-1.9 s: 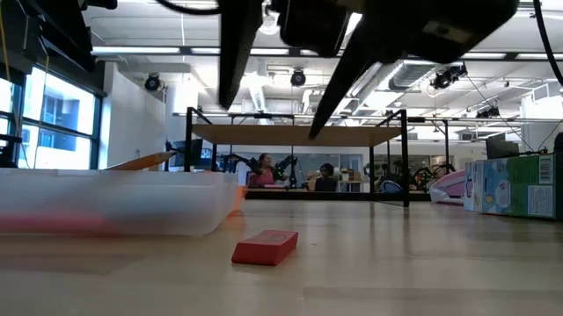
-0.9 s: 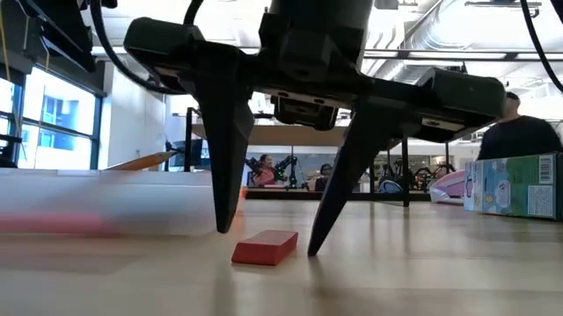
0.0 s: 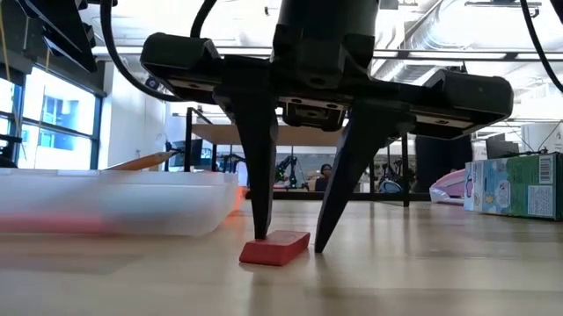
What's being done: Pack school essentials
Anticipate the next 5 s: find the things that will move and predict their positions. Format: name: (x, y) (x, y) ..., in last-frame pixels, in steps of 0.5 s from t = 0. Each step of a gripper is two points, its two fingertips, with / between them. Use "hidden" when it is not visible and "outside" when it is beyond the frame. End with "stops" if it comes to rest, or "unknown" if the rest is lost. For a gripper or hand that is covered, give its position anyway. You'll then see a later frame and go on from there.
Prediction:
red eraser: (275, 248) (286, 248) (297, 249) (308, 249) (267, 252) (226, 256) (194, 258) stops
robot's right gripper: (273, 247)/(322, 257) (273, 256)/(329, 267) (309, 257)/(363, 264) (312, 286)/(355, 292) (321, 282)/(340, 285) (268, 160)/(285, 165) (203, 94)/(217, 100) (141, 127)/(219, 159) (144, 159)/(202, 174) (156, 270)/(210, 253) outside/(230, 301)

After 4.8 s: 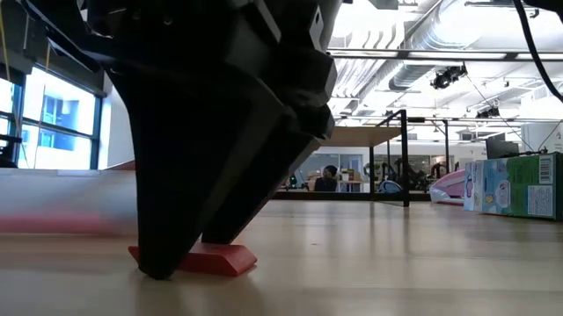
red eraser: (194, 258) (195, 257) (181, 246) (155, 209) (147, 158) (142, 127) hidden hidden hidden hidden hidden
robot's right gripper: outside/(237, 293) outside/(211, 313) (180, 287)/(194, 280) (87, 141)/(113, 150) (117, 102)/(129, 107) (118, 117)/(157, 134) (163, 80)/(195, 95) (259, 64)/(280, 69) (288, 61)/(301, 61) (356, 58)/(363, 57) (427, 66)/(443, 66)

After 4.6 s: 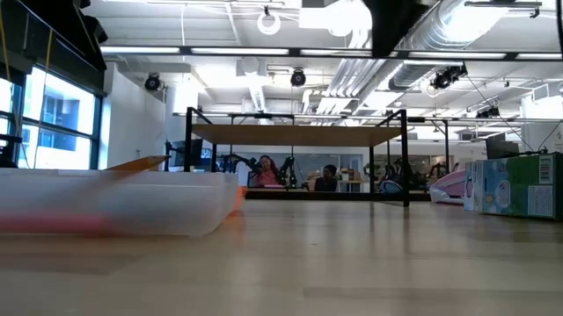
green and yellow crayon box: (516, 185) (516, 185) (516, 185) (515, 186) (514, 186) (499, 181) (423, 157) (386, 102) (348, 47) (314, 7) (298, 16)
robot's left gripper: (99, 59)/(87, 45) (97, 60)/(89, 44) (100, 61)/(97, 46) (100, 61)/(97, 46) (99, 61)/(98, 46) (98, 61)/(98, 46) (83, 60)/(90, 40) (145, 15)/outside outside outside outside
robot's right gripper: (374, 58)/(382, 57) (440, 73)/(460, 74) (488, 115)/(518, 115) (511, 163)/(542, 159) (521, 187)/(550, 186) (523, 187)/(535, 187) (437, 151)/(446, 159) (342, 33)/(346, 50) outside outside/(325, 1) (309, 26)/(309, 23)

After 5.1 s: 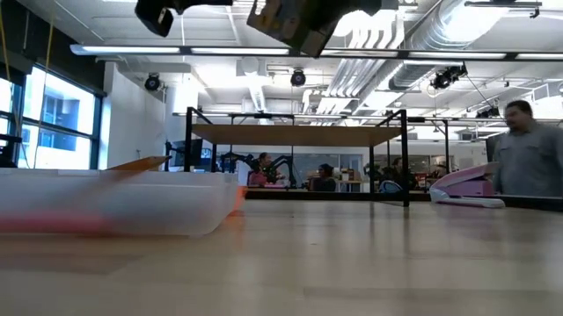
green and yellow crayon box: (297, 17) (295, 10) (294, 5) (293, 4) (292, 4) (290, 5) (286, 8) (279, 6) (272, 3) (215, 12) (144, 40)
robot's left gripper: outside outside outside outside outside outside (277, 5)/outside outside outside outside (120, 26)/(124, 11)
robot's right gripper: (310, 26)/(311, 21) (307, 7)/outside outside outside (305, 1)/outside (304, 0)/outside outside outside outside outside outside

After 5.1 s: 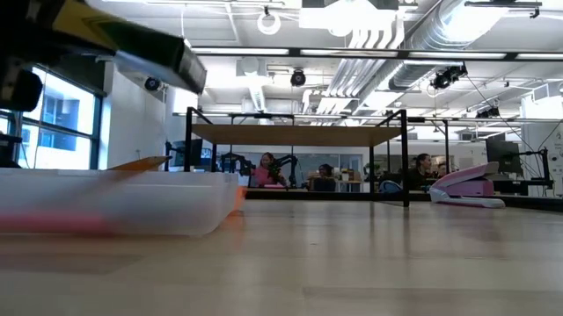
green and yellow crayon box: (130, 47) (127, 85) (124, 118) (119, 126) (111, 127) (107, 137) (99, 155) (95, 164) stops
robot's left gripper: (110, 33)/(115, 18) (97, 94)/(105, 80) (104, 105)/(118, 83) (100, 115)/(122, 78) (88, 113)/(108, 79) (62, 121)/(83, 90) (48, 111)/(68, 83) (25, 105)/(43, 76) outside outside outside
robot's right gripper: outside outside outside outside outside outside outside outside (259, 19)/(274, 30) (268, 77)/(280, 85) (252, 107)/(266, 116)

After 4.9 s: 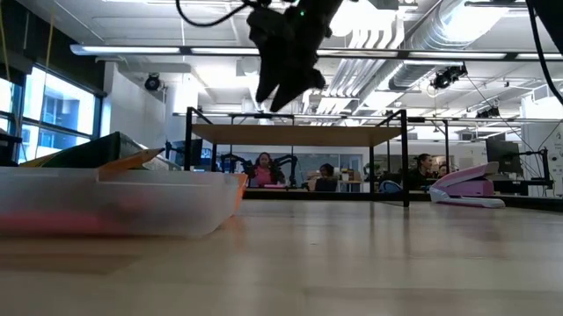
green and yellow crayon box: (95, 164) (95, 164) (100, 164) (104, 164) (111, 164) (112, 164) (98, 162) (100, 162) (104, 162) (122, 163) (140, 163)
translucent pencil case with orange lid: (117, 202) (117, 202) (119, 202) (122, 202) (125, 202) (126, 201) (121, 204) (123, 204) (126, 204) (133, 203) (140, 203)
orange pencil: (99, 175) (99, 175) (102, 175) (105, 175) (110, 175) (112, 175) (106, 172) (111, 172) (114, 172) (130, 173) (147, 174)
robot's right gripper: (258, 100)/(271, 109) (234, 130)/(250, 140) (233, 147)/(250, 160) (233, 158)/(250, 172) (229, 164)/(246, 179) (224, 155)/(240, 172) (223, 149)/(239, 167) (232, 160)/(249, 175) (231, 158)/(248, 173) (232, 160)/(249, 176) (231, 152)/(247, 169)

